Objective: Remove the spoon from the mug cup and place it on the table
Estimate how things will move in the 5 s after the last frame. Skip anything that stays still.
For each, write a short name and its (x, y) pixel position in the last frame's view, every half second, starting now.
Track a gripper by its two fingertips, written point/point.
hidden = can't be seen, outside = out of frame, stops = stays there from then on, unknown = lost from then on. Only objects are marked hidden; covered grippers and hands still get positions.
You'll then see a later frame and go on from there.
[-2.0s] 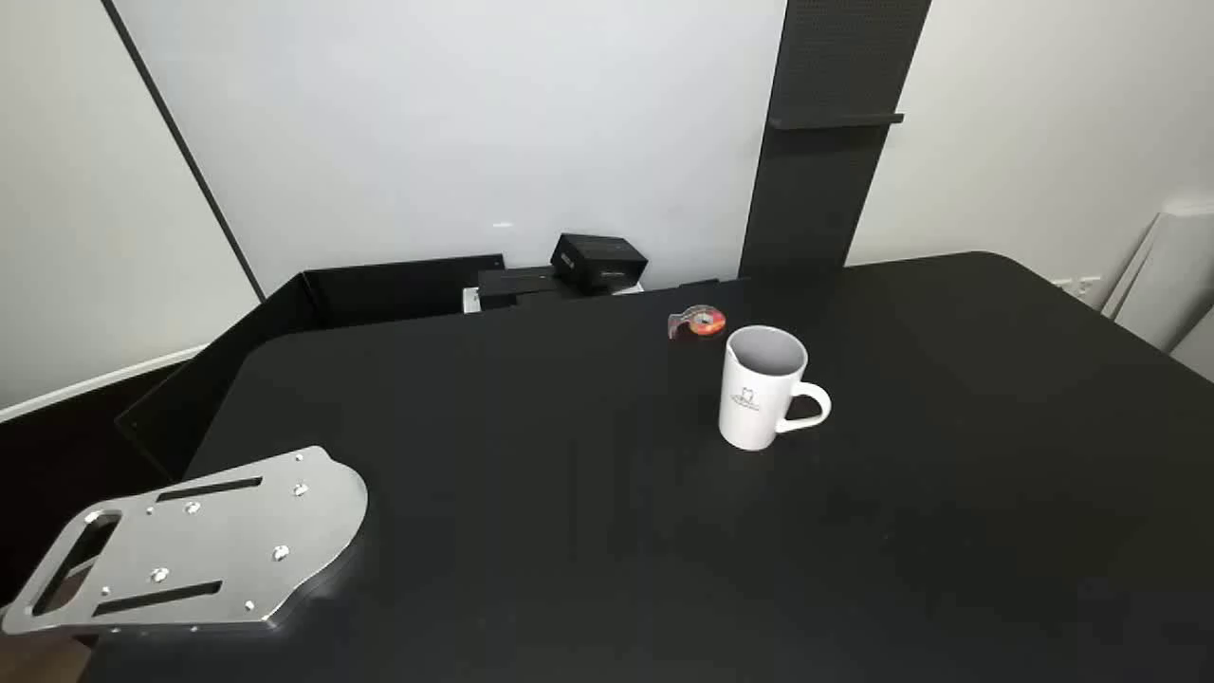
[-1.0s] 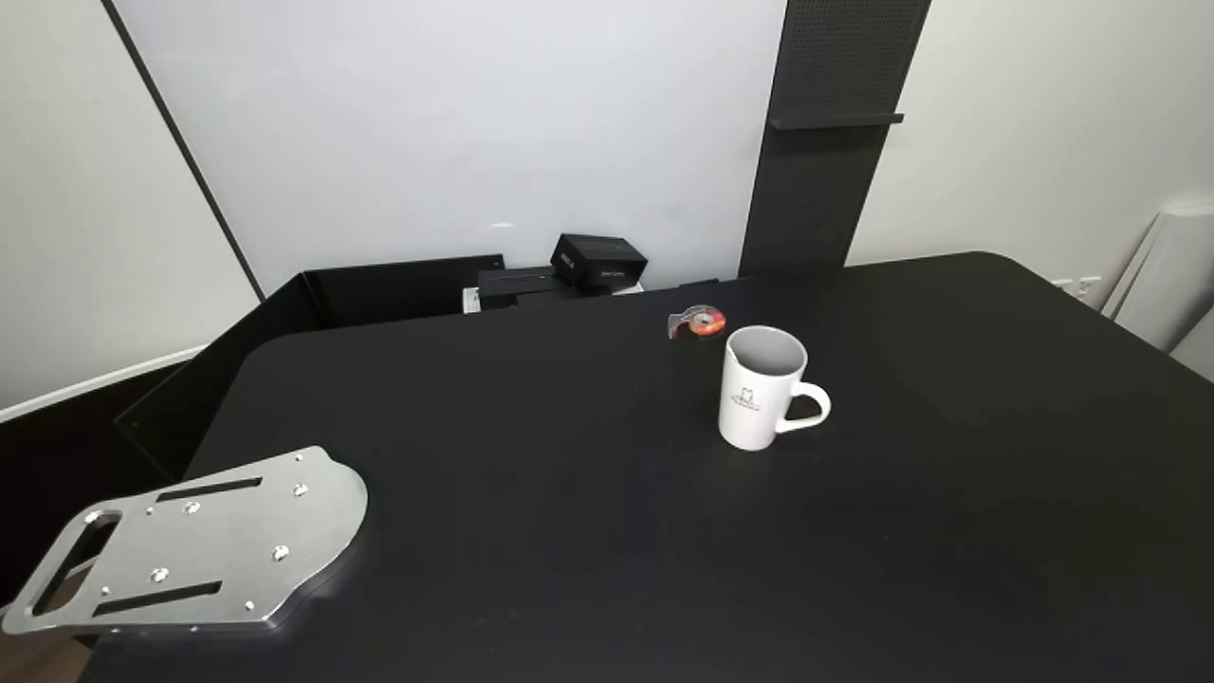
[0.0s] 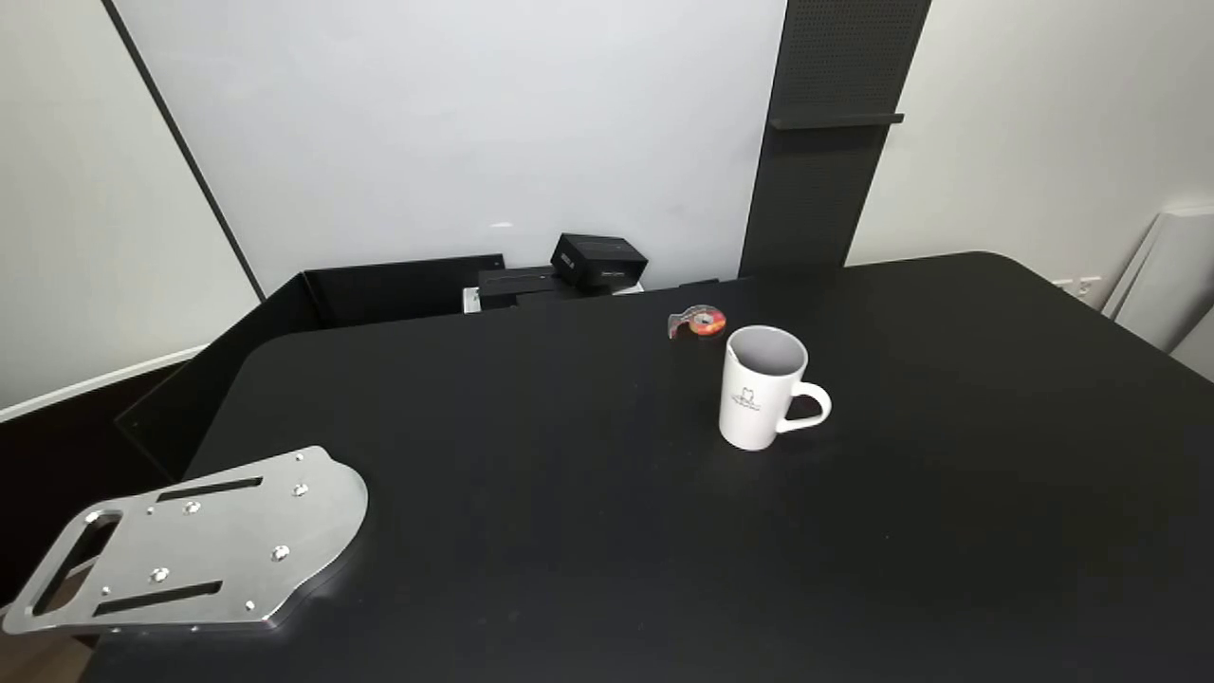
black two-finger gripper: outside (990, 193)/(1151, 224) (913, 215)/(1061, 247) (849, 233)/(984, 264) (840, 234)/(973, 264) (822, 217)/(949, 245) (777, 202)/(893, 226) (722, 223)/(830, 240) (693, 251)/(796, 264) (688, 285)/(786, 296) (678, 319)/(775, 330)

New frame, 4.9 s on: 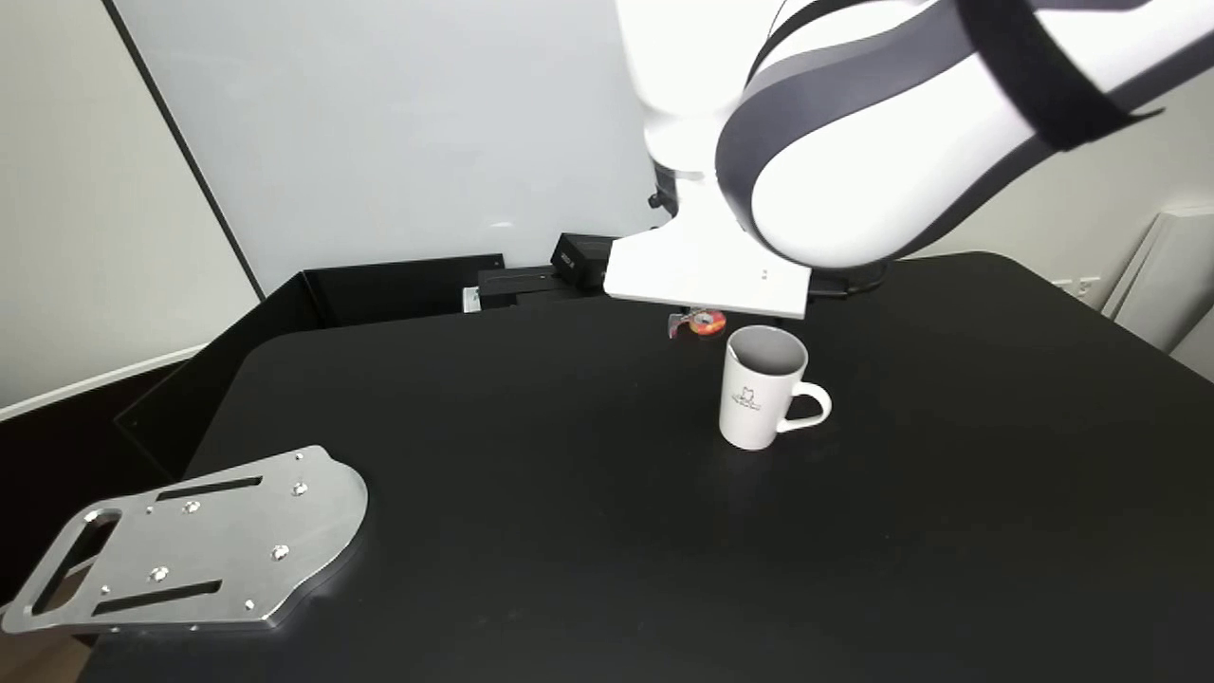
white plastic spoon: (742, 385) (742, 385) (742, 385) (742, 385) (742, 385) (740, 384) (734, 380) (738, 358) (760, 299) (783, 240) (833, 237)
white mug: (768, 387) (768, 387) (768, 387) (768, 387) (768, 387) (766, 388) (758, 390) (751, 390) (746, 387) (741, 383) (738, 381)
black two-finger gripper: (679, 317)/(776, 328) (671, 332)/(768, 344) (671, 334)/(764, 347) (673, 337)/(764, 351) (678, 340)/(759, 352) (690, 338)/(745, 348) (705, 333)/(732, 338) (725, 309)/(733, 311) (755, 245)/(763, 246) (784, 181)/(794, 181) (837, 176)/(847, 176)

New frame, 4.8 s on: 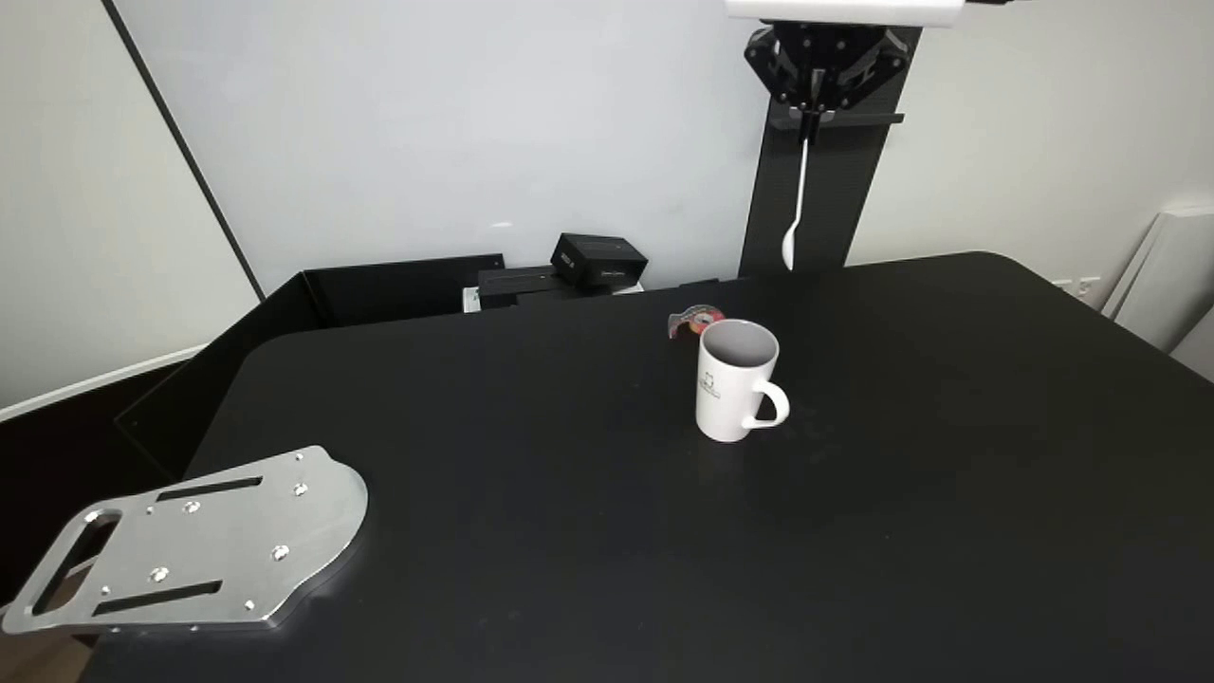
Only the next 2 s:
white plastic spoon: (797, 205) (888, 284) (970, 392) (1015, 448) (993, 452)
black two-finger gripper: (802, 142)/(812, 142) (889, 226)/(900, 226) (959, 334)/(970, 334) (974, 386)/(988, 385) (893, 345)/(939, 354)

